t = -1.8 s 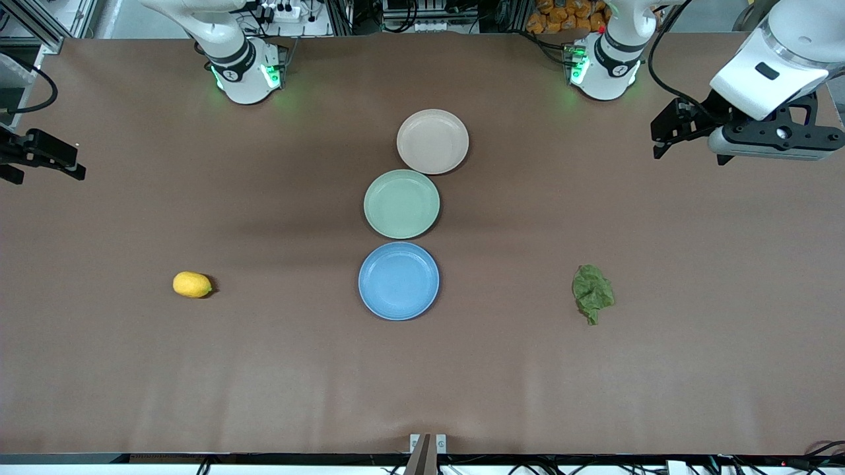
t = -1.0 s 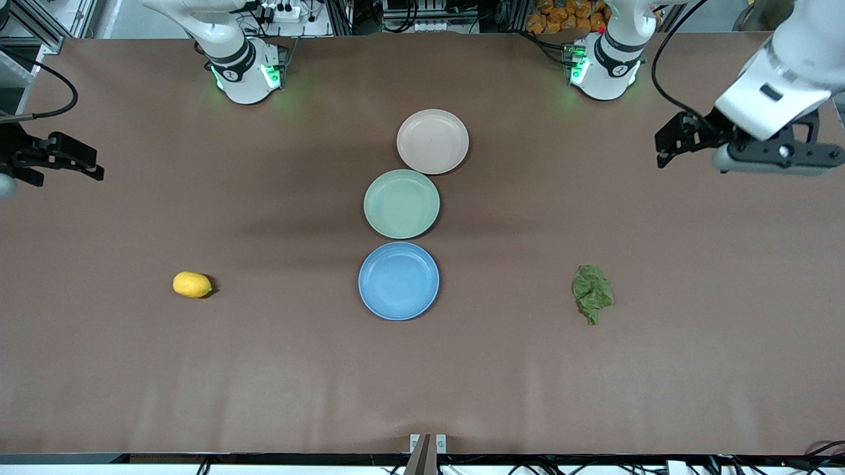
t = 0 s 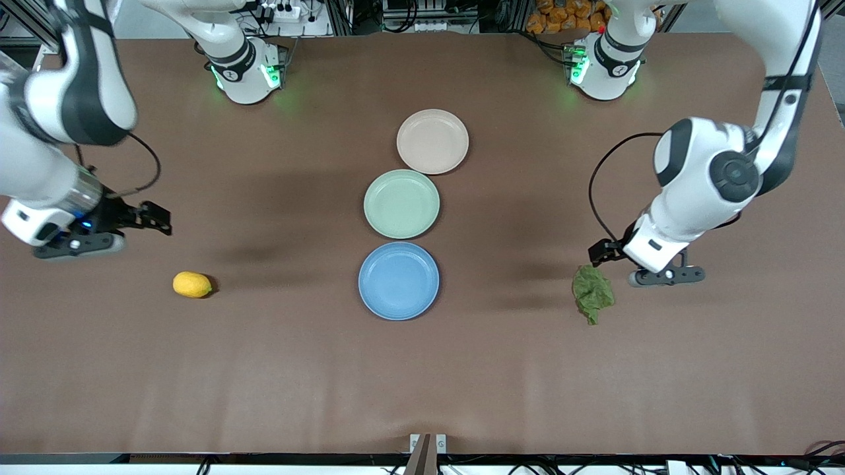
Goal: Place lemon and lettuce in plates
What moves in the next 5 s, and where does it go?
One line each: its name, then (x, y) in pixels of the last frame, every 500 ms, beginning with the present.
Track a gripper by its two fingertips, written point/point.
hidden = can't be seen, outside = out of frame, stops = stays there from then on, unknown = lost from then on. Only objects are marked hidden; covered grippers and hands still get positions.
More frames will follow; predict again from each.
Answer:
yellow lemon: (193, 285) (193, 285) (193, 285) (194, 285) (195, 285) (194, 283) (223, 284) (291, 284) (339, 284) (362, 284) (384, 285)
green lettuce leaf: (593, 293) (593, 293) (593, 293) (595, 294) (597, 295) (591, 290) (557, 261) hidden hidden hidden (434, 142)
robot's left gripper: (595, 265)/(634, 262) (588, 279)/(624, 277) (581, 290)/(616, 287) (581, 293)/(611, 289) (591, 294)/(597, 293) (593, 295)/(594, 295) (556, 259)/(557, 259) (499, 206)/(500, 206) (467, 165)/(468, 165) (430, 134)/(431, 134) (427, 137)/(434, 134)
robot's right gripper: (125, 239)/(168, 232) (156, 270)/(194, 256) (167, 290)/(197, 266) (177, 295)/(206, 272) (189, 291)/(207, 277) (177, 288)/(195, 275) (214, 284)/(234, 275) (284, 279)/(305, 274) (350, 279)/(372, 278) (385, 278)/(405, 279) (384, 280)/(410, 281)

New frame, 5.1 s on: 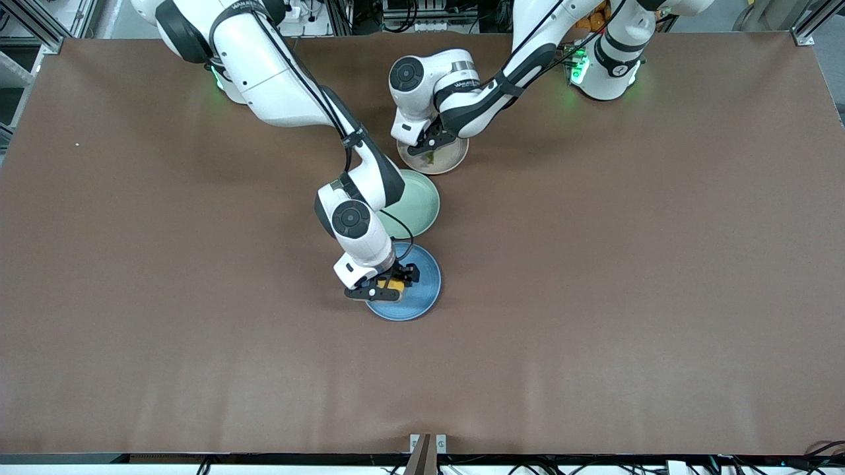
robot's left gripper: (424, 139)/(435, 134) (411, 150)/(441, 138) (423, 169)/(455, 154) (454, 206)/(487, 188) (517, 256)/(548, 235) (556, 270)/(590, 251) (576, 266)/(613, 255) (589, 250)/(628, 245) (612, 215)/(653, 213) (633, 214)/(678, 211) (654, 191)/(706, 191)
robot's right gripper: (379, 281)/(410, 283) (364, 274)/(398, 276) (348, 271)/(384, 275) (290, 282)/(329, 282) (213, 299)/(252, 296) (129, 291)/(172, 290) (59, 257)/(109, 256) (2, 228)/(58, 229) (7, 203)/(61, 202) (27, 191)/(79, 188) (30, 180)/(84, 176)

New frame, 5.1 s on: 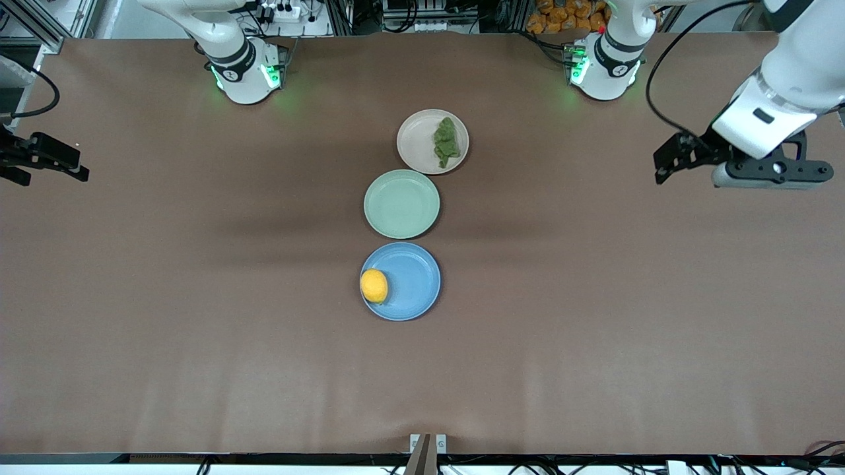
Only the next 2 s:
robot's left gripper: (659, 181)/(712, 183) (673, 150)/(729, 155) (687, 155)/(744, 158) stops

